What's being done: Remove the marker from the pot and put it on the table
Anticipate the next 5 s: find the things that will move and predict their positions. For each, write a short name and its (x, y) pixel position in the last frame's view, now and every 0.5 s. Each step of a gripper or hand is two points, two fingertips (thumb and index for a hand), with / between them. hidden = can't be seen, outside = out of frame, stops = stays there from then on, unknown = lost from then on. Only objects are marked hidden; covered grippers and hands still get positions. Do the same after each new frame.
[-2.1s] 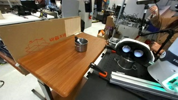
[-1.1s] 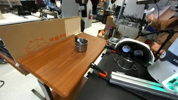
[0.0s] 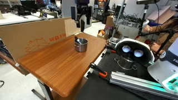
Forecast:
human hand on the left: (147, 27)/(143, 29) (147, 28)/(144, 30) (147, 29)/(144, 31) (147, 30)/(144, 31) (148, 29)/(144, 31) (149, 27)/(145, 28) (149, 25)/(145, 27) (148, 26)/(145, 28) (147, 29)/(144, 30) (147, 30)/(144, 31) (147, 30)/(144, 32)
gripper: (88, 24)/(79, 27) (90, 24)/(82, 27) (87, 30)/(79, 34) (84, 35)/(76, 40) (82, 37)/(74, 42) (81, 37)/(73, 43) (81, 31)/(73, 36) (86, 26)/(78, 30) (87, 30)/(80, 34) (87, 34)/(79, 38) (84, 34)/(76, 39)

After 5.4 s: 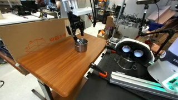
black and white marker: (80, 42) (81, 42) (81, 41) (81, 38) (86, 27) (90, 18) (88, 27) (73, 50) (61, 54) (61, 51) (64, 48)
human hand on the left: (147, 31)/(144, 33) (147, 31)/(144, 32) (148, 28)/(144, 30) (148, 25)/(145, 27) (147, 23)/(144, 25) (147, 21)/(143, 23) (143, 23)/(139, 25) (141, 26)/(136, 27) (139, 28)/(135, 30) (138, 32)/(135, 34) (138, 34)/(135, 36)
gripper: (82, 36)/(76, 39) (80, 37)/(78, 39) (80, 37)/(78, 38) (78, 35)/(76, 36) (84, 22)/(82, 22) (88, 11)/(87, 12) (87, 17)/(85, 17) (68, 46)/(66, 48) (56, 46)/(53, 48) (56, 46)/(53, 48) (64, 41)/(62, 42)

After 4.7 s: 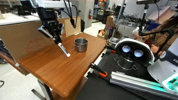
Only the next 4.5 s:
black and white marker: (63, 48) (65, 48) (67, 49) (69, 49) (71, 49) (73, 50) (72, 50) (71, 51) stops
human hand on the left: (138, 33)/(135, 36) (138, 35)/(135, 37) (139, 36)/(135, 38) (139, 33)/(136, 35) (140, 30)/(137, 31) (141, 27)/(137, 28) (140, 30)/(136, 32) (139, 34)/(136, 36) outside outside
human hand on the right: (152, 44)/(150, 47) (152, 44)/(150, 47) (152, 44)/(150, 47) (152, 44)/(151, 47) (153, 44)/(151, 47) (153, 44)/(151, 47) (153, 44)/(151, 47) (154, 44)/(152, 47) (155, 45)/(153, 48) (156, 46)/(154, 49)
gripper: (61, 42)/(58, 43) (64, 42)/(62, 43) (65, 42)/(63, 44) (67, 42)/(61, 45) (68, 39)/(56, 44) (63, 34)/(50, 39) (60, 26)/(46, 30) (61, 24)/(46, 28) stops

